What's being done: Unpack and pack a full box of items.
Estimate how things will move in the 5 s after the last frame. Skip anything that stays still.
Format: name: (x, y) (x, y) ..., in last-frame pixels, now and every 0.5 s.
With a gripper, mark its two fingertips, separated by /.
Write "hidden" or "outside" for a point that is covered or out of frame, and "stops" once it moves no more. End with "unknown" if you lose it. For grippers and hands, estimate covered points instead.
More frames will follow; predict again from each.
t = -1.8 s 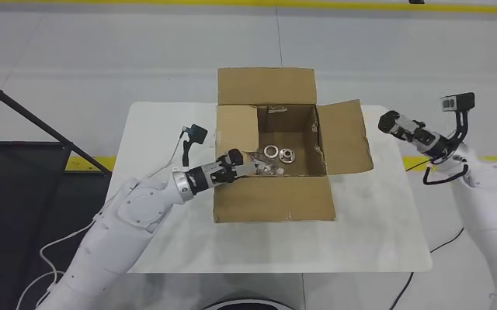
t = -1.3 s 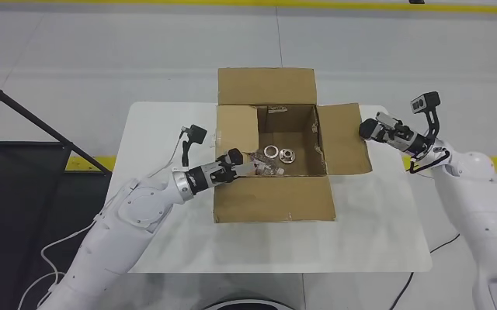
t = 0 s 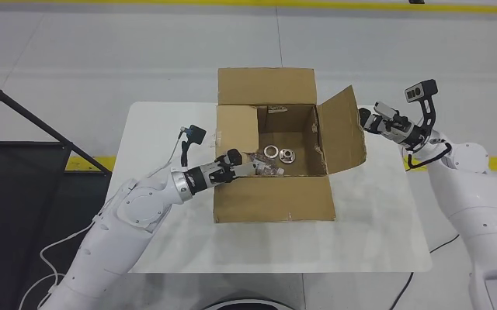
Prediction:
robot's left gripper: (236, 155)/(253, 166) (235, 155)/(251, 165) (233, 155)/(250, 165) (230, 152)/(246, 162) (218, 162)/(224, 171) (207, 202)/(203, 214) (229, 211)/(218, 222) (228, 185)/(206, 193) (230, 159)/(214, 161) (230, 150)/(224, 148) (228, 150)/(226, 148)
robot's right gripper: (378, 104)/(353, 116) (378, 104)/(353, 116) (361, 112)/(337, 124) (317, 127)/(310, 134) (321, 122)/(310, 124) (326, 97)/(312, 102) (332, 71)/(328, 87) (325, 69)/(327, 85) (320, 68)/(328, 88) (309, 70)/(320, 92) (305, 76)/(313, 98)

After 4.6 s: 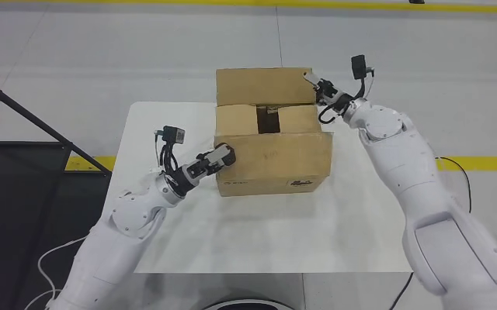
brown cardboard box: (271, 141) (270, 142) (269, 144) (269, 150) stops
clear tape strip: (183, 159) (182, 159) (180, 159) (180, 159) (180, 159) (180, 159) (180, 159) (180, 159) (180, 159) (179, 158) (174, 150)
robot's left gripper: (231, 150)/(226, 148) (226, 149)/(224, 147) (227, 149)/(228, 146) (228, 149)/(229, 145) (232, 141)/(239, 136) (237, 138)/(247, 133) (235, 136)/(244, 131) (192, 133)/(189, 127) (181, 147)/(172, 140) (195, 172)/(186, 155) (180, 157)/(166, 136)
robot's right gripper: (305, 73)/(317, 94) (307, 78)/(314, 98) (324, 71)/(317, 92) (322, 73)/(316, 93) (323, 82)/(312, 109) (319, 95)/(309, 123) (314, 113)/(307, 138) stops

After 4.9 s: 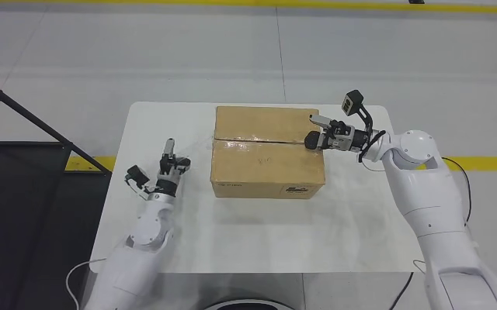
clear tape strip: (175, 153) (167, 138) (173, 123) (187, 109) (225, 104) (248, 116) (261, 127) (270, 135) (272, 139) stops
robot's left gripper: (183, 161)/(170, 139) (158, 134)/(143, 117) (148, 111)/(134, 98) (176, 98)/(168, 85) (218, 95)/(221, 81) (249, 104)/(264, 90) (273, 115)/(294, 103) (290, 122)/(314, 110) (315, 121)/(342, 112) (251, 94)/(259, 91) (218, 108)/(217, 104)
robot's right gripper: (311, 115)/(306, 141) (311, 115)/(306, 141) (313, 114)/(306, 139) (326, 113)/(314, 138) (339, 113)/(322, 138) (363, 111)/(336, 133) (376, 118)/(346, 139) (378, 119)/(348, 139) (381, 128)/(348, 146) (362, 132)/(344, 156) (342, 138)/(331, 159)

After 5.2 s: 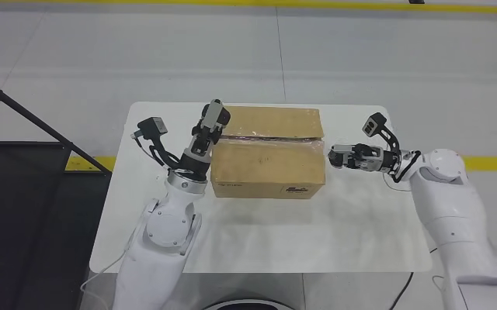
clear tape strip: (271, 143) (272, 139) (274, 132) (275, 130) (275, 130) (274, 132) (271, 137) (271, 136) (278, 136) stops
robot's left gripper: (217, 108)/(216, 103) (222, 113)/(218, 104) (226, 118)/(222, 103) (233, 123)/(232, 103) (239, 128)/(240, 107) (240, 129)/(244, 108) (242, 131)/(246, 110) (247, 133)/(252, 112) (261, 129)/(272, 109) (231, 124)/(230, 105) (193, 140)/(181, 124)
robot's right gripper: (333, 145)/(327, 156) (330, 140)/(330, 140) (332, 129)/(332, 129) (329, 122)/(329, 122) (332, 120)/(332, 120) (328, 123)/(328, 123) (334, 122)/(336, 133) (343, 97)/(338, 116) (341, 112)/(341, 113) (305, 118)/(306, 119) (262, 128)/(262, 128)

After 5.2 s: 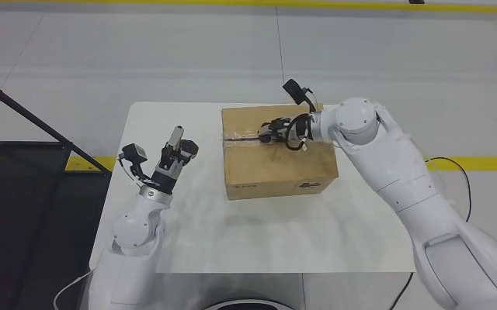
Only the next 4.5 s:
brown cardboard box: (278, 151) (278, 151) (278, 151) (278, 151) (275, 151) (273, 152) (272, 152) (271, 152) (267, 153) (264, 154)
clear tape strip: (279, 138) (279, 138) (279, 138) (278, 138) (276, 138) (273, 138) (272, 139) (271, 141) (267, 142) (264, 142)
robot's left gripper: (190, 144)/(178, 127) (189, 146)/(177, 130) (189, 144)/(176, 128) (188, 144)/(176, 128) (189, 144)/(177, 128) (189, 146)/(178, 131) (191, 150)/(179, 136) (187, 153)/(173, 139) (182, 155)/(167, 142) (180, 152)/(163, 140)
robot's right gripper: (257, 132)/(257, 132) (266, 132)/(266, 132) (291, 128)/(291, 129) (317, 124)/(317, 124) (332, 126)/(332, 126) (323, 136)/(323, 136) (314, 121)/(314, 121) (295, 132)/(295, 132) (267, 134)/(268, 134) (281, 116)/(281, 116)

